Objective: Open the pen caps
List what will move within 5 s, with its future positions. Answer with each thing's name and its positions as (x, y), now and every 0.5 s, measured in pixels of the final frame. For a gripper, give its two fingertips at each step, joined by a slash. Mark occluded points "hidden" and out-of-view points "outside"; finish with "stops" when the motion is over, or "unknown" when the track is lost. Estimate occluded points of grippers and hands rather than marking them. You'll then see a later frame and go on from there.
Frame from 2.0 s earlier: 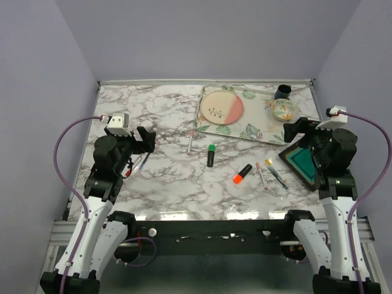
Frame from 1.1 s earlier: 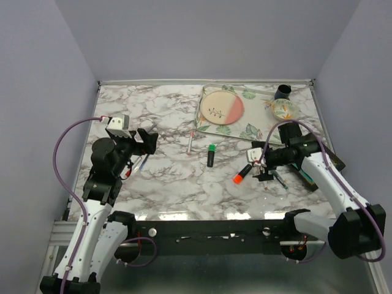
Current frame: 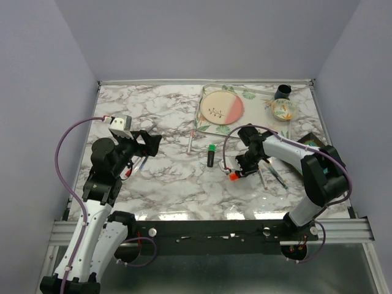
black highlighter with orange tip: (243, 173) (233, 164) (227, 164) (227, 164) (226, 163) (226, 163) (233, 163) stops
orange highlighter cap: (233, 176) (223, 162) (219, 158) (218, 158) (199, 154) (172, 150) (167, 173) stops
robot's left gripper: (141, 131)/(160, 135) (174, 150)/(185, 148) (207, 154)/(214, 149) (217, 151)/(219, 149) (205, 144)/(206, 143) (169, 141)/(170, 140) (165, 168)/(167, 166) (160, 171)/(169, 162) (154, 163)/(166, 155) (151, 168)/(163, 159) (152, 168)/(164, 160)
robot's right gripper: (243, 175)/(241, 172) (232, 167)/(232, 163) (225, 167)/(227, 163) (224, 166)/(225, 162) (218, 160)/(219, 156) (226, 166)/(228, 163) (233, 164)/(235, 161) (230, 167)/(236, 159) (207, 159)/(218, 152) (206, 162)/(219, 156) (211, 159)/(214, 158)

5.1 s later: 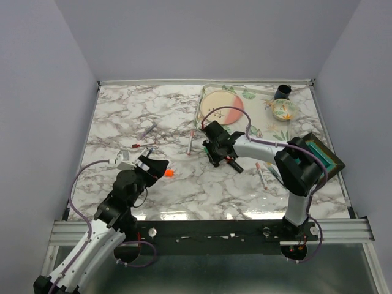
black highlighter with green tip: (212, 158) (210, 158) (209, 165) (203, 165) (187, 163) (187, 164) (192, 165) (202, 166) (203, 165) (207, 165) (215, 166)
green highlighter cap: (207, 149) (201, 153) (200, 162) (194, 162) (177, 162) (177, 163) (182, 163) (193, 164) (176, 158) (160, 164) (160, 172)
robot's left gripper: (156, 169)/(167, 161) (174, 166)/(181, 157) (196, 160)/(202, 154) (199, 157)/(199, 157) (175, 158)/(175, 158) (177, 160)/(177, 159) (180, 159)/(180, 159) (195, 161)/(195, 160) (193, 160)/(193, 160) (156, 158)/(156, 158) (159, 174)/(159, 173)
robot's right gripper: (213, 159)/(215, 159) (211, 162)/(212, 159) (210, 168)/(211, 165) (209, 168)/(210, 166) (192, 163)/(192, 161) (193, 166)/(193, 162) (207, 177)/(208, 166) (208, 177)/(209, 164) (204, 173)/(204, 169) (209, 173)/(210, 169) (220, 171)/(222, 166)

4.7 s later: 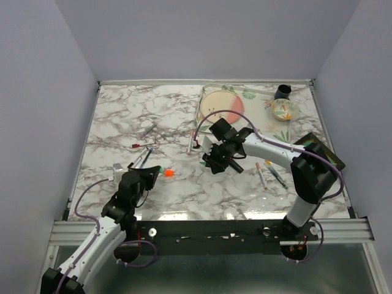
black highlighter with green tip: (211, 165) (218, 166) (223, 167) stops
white pen with salmon end: (262, 177) (262, 177) (262, 177) (262, 177) (262, 177) (261, 177) (259, 176) (255, 174) (244, 172) stops
salmon pen cap: (258, 167) (258, 167) (258, 167) (258, 167) (258, 167) (256, 167) (253, 167) (248, 166) (236, 164) stops
robot's left gripper: (158, 168)/(158, 167) (159, 175)/(160, 173) (159, 176)/(160, 172) (158, 179)/(161, 174) (159, 182)/(168, 171) (160, 167)/(173, 161) (161, 166)/(174, 161) (180, 172)/(188, 165) (220, 161)/(228, 157) (236, 160)/(240, 158) (237, 159)/(237, 159)
robot's right gripper: (213, 172)/(214, 168) (223, 171)/(225, 166) (223, 173)/(227, 164) (225, 163)/(229, 154) (242, 151)/(255, 134) (254, 175)/(261, 166) (260, 178)/(263, 176) (256, 174)/(256, 174) (242, 172)/(242, 172) (241, 172)/(241, 172) (239, 175)/(241, 169)

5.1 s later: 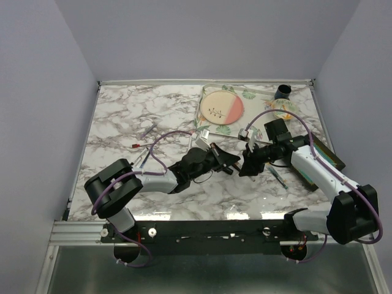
salmon pen cap: (236, 165) (205, 127) (181, 145) hidden hidden (167, 179) (167, 179) (167, 179) hidden hidden hidden
robot's left gripper: (239, 157)/(239, 157) (200, 126)/(200, 126) (179, 146)/(179, 146) (167, 174)/(167, 174) (162, 182)/(162, 182) (158, 182)/(165, 177) (156, 177)/(169, 170) (164, 175)/(178, 171) stops
robot's right gripper: (239, 174)/(240, 170) (236, 171)/(236, 171) (242, 170)/(242, 170) (243, 176)/(244, 174) (239, 175)/(241, 172) (240, 168)/(243, 164) (258, 163)/(262, 159) (270, 173)/(271, 172) (273, 178)/(275, 176) stops

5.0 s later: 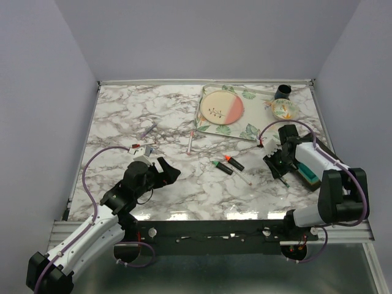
thin green pen: (279, 177) (279, 177) (278, 177) (269, 173) (255, 167) (253, 168) (252, 168) (251, 167) (251, 167) (247, 168) (252, 169)
robot's left gripper: (165, 174)/(179, 171) (165, 174)/(179, 171) (169, 175)/(182, 171) (188, 172)/(198, 168) (225, 153)/(234, 149) (245, 154)/(250, 152) (247, 154)/(248, 153) (247, 152)/(250, 151) (247, 149)/(249, 149) (228, 135)/(229, 135) (189, 139)/(189, 138)
robot's right gripper: (274, 177)/(277, 174) (275, 177)/(278, 174) (276, 176)/(277, 176) (268, 172)/(268, 172) (250, 165)/(250, 165) (249, 165)/(249, 165) (248, 166)/(248, 164) (245, 166)/(245, 166) (245, 166)/(245, 166) (241, 167)/(241, 167) (249, 170)/(249, 170)

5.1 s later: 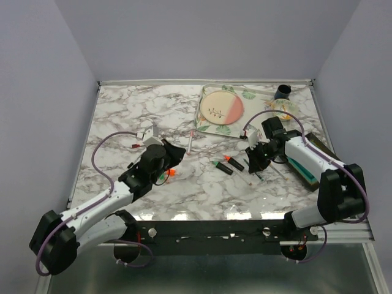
white pen with yellow cap: (276, 170) (276, 170) (276, 170) (276, 170) (276, 170) (277, 169) (279, 169) (278, 169) (269, 170) (258, 166) (257, 168)
robot's left gripper: (184, 149)/(184, 149) (171, 180)/(172, 180) (167, 189)/(168, 188) (164, 189)/(170, 186) (161, 184)/(175, 180) (166, 179)/(181, 176) (173, 174)/(188, 172) (175, 173)/(189, 171) (187, 171)/(199, 167) (227, 157)/(236, 153) (247, 156)/(253, 153)
robot's right gripper: (250, 171)/(250, 170) (250, 175)/(252, 173) (250, 176)/(253, 173) (254, 170)/(258, 167) (267, 172)/(272, 168) (273, 172)/(278, 169) (274, 169)/(279, 166) (276, 170)/(280, 167) (271, 172)/(271, 172) (257, 166)/(257, 166) (254, 165)/(254, 165)

